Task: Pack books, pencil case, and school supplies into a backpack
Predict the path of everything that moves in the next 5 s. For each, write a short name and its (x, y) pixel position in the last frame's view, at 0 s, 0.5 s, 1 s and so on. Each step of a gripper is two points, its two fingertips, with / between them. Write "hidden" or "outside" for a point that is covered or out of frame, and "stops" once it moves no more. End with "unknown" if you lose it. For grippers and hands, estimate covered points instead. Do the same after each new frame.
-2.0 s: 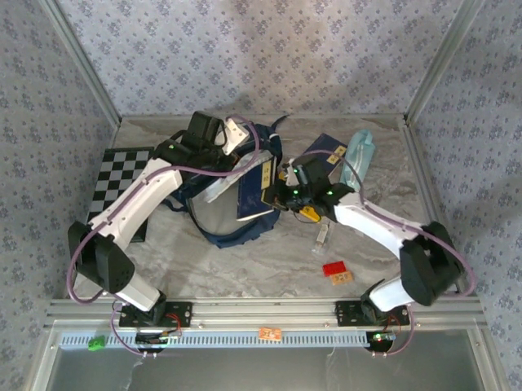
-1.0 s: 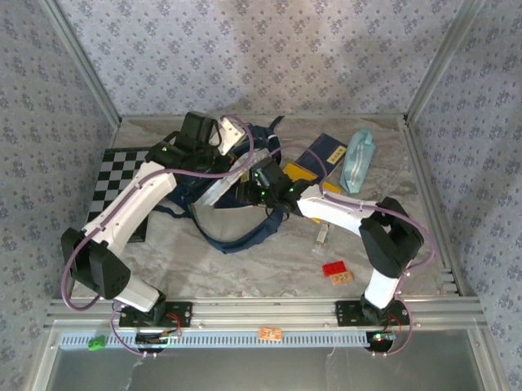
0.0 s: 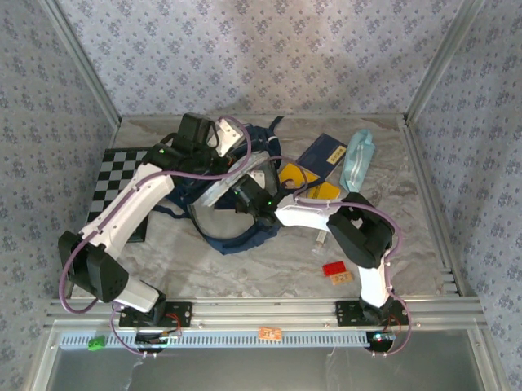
left gripper: (234, 163)/(232, 166) (234, 164)/(232, 167) (240, 170)/(237, 175) (246, 177)/(244, 186) (253, 184)/(251, 196) (298, 200)/(295, 212) (301, 202)/(299, 214) (295, 206)/(292, 217) (298, 210)/(294, 221) (302, 213)/(299, 225) (302, 213)/(299, 225)
right gripper: (236, 201)/(236, 213) (236, 208)/(237, 221) (258, 201)/(258, 214) (286, 191)/(285, 202) (313, 180)/(311, 190) (326, 162)/(323, 171) (324, 160)/(321, 168) (317, 173)/(315, 182) (318, 183)/(321, 194) (321, 192)/(331, 205) (320, 194)/(331, 207)

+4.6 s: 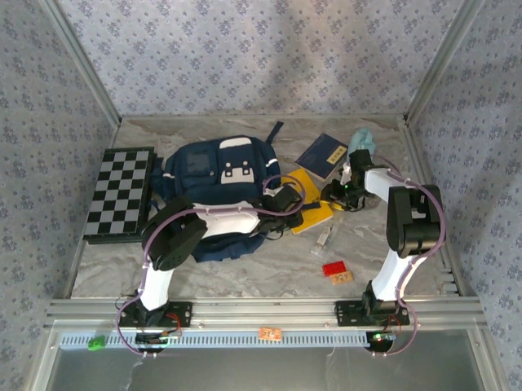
yellow book: (305, 201) (305, 200) (306, 198) (307, 196) (310, 181) (300, 160) (289, 151) (287, 153) (290, 157) (287, 157) (285, 162)
left gripper: (303, 213)/(299, 226) (302, 213)/(299, 225) (302, 212)/(299, 224) (303, 211)/(300, 223) (292, 188)/(293, 200) (277, 164)/(272, 185) (270, 159)/(263, 177) (269, 161)/(266, 168) (272, 163)/(269, 169) (269, 165)/(266, 170) (267, 169)/(264, 176)
right gripper: (321, 194)/(333, 208) (320, 195)/(331, 207) (319, 195)/(329, 207) (321, 195)/(328, 204) (326, 183)/(330, 189) (318, 167)/(321, 173) (310, 163)/(312, 169) (305, 164)/(318, 180) (296, 166)/(316, 191) (298, 169)/(314, 190) (301, 177)/(307, 185)

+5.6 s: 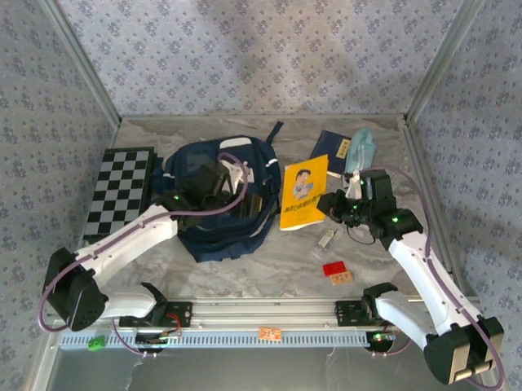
yellow book: (303, 193) (308, 218) (309, 215) (304, 218) (281, 220) (245, 205) (230, 191) stops
left gripper: (262, 198)/(260, 212) (271, 228)/(263, 238) (262, 240)/(254, 247) (257, 223)/(252, 228) (254, 203)/(250, 207) (252, 190)/(248, 193) (249, 183)/(245, 186) (247, 183)/(243, 186) stops
right gripper: (317, 204)/(320, 209) (319, 224)/(321, 229) (321, 224)/(323, 229) (318, 227)/(320, 232) (297, 227)/(299, 232) (258, 210)/(261, 215) (243, 197)/(245, 202) (241, 202)/(241, 214) (237, 206)/(237, 219) (237, 210)/(236, 225) (236, 209)/(235, 224)

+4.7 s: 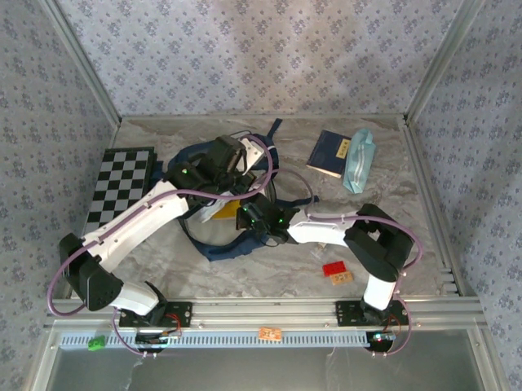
navy book with yellow label: (329, 153) (329, 153) (329, 153) (329, 153) (329, 153) (330, 154) (330, 160) (324, 193) (323, 200) stops
left gripper: (245, 187)/(241, 190) (245, 187)/(241, 190) (250, 192)/(246, 195) (263, 205)/(258, 214) (274, 213)/(269, 225) (276, 199)/(274, 214) (275, 195)/(273, 211) (276, 195)/(274, 211) (288, 197)/(287, 211) (304, 199)/(303, 212) (317, 201)/(316, 213)
right gripper: (237, 212)/(237, 228) (235, 207)/(234, 221) (250, 215)/(254, 231) (293, 191)/(292, 204) (323, 167)/(320, 177) (314, 148)/(310, 156) (317, 153)/(315, 161) (312, 189)/(310, 198) (317, 199)/(320, 210) (324, 201)/(335, 216) (330, 203)/(346, 219)

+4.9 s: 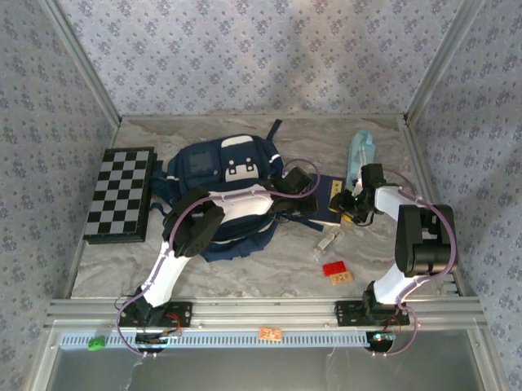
navy book with yellow label: (323, 200) (323, 198) (322, 195) (322, 185) (322, 176) (300, 172) (275, 167) (276, 167) (282, 171) (288, 174) (321, 190)
left gripper: (317, 201)/(316, 213) (317, 201)/(316, 213) (315, 199)/(314, 210) (304, 187)/(304, 199) (294, 176)/(294, 188) (271, 166)/(266, 184) (264, 168)/(255, 182) (261, 172)/(259, 179) (260, 177)/(259, 187) (259, 182)/(259, 195) (272, 234)/(263, 245)
right gripper: (330, 204)/(346, 220) (330, 200)/(345, 215) (330, 196)/(344, 209) (331, 190)/(341, 200) (333, 185)/(337, 191) (313, 182)/(315, 187) (291, 181)/(294, 186) (290, 181)/(293, 186) (293, 181)/(296, 186) (296, 182)/(299, 187) (328, 198)/(330, 203)

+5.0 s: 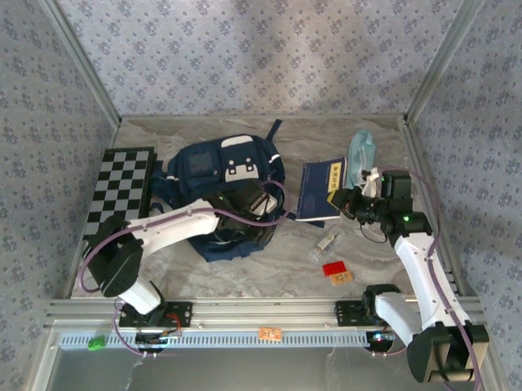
navy book with yellow label: (321, 190) (319, 203) (311, 210) (270, 219) (237, 196) (232, 190) (233, 188) (231, 181) hidden hidden hidden
left gripper: (272, 234)/(263, 245) (259, 235)/(253, 240) (256, 224)/(252, 228) (255, 195)/(251, 198) (254, 184)/(250, 188) (252, 174)/(248, 177) (248, 171)/(245, 174) (246, 170)/(243, 173) (241, 189)/(240, 200) (209, 191)/(212, 202) (184, 191)/(188, 202)
right gripper: (328, 198)/(330, 203) (326, 209)/(329, 214) (318, 216)/(321, 221) (278, 222)/(281, 227) (244, 199)/(247, 204) (241, 201)/(243, 210) (242, 210)/(242, 223) (238, 202)/(238, 215) (254, 215)/(255, 230) (241, 227)/(242, 241) (229, 231)/(230, 245)

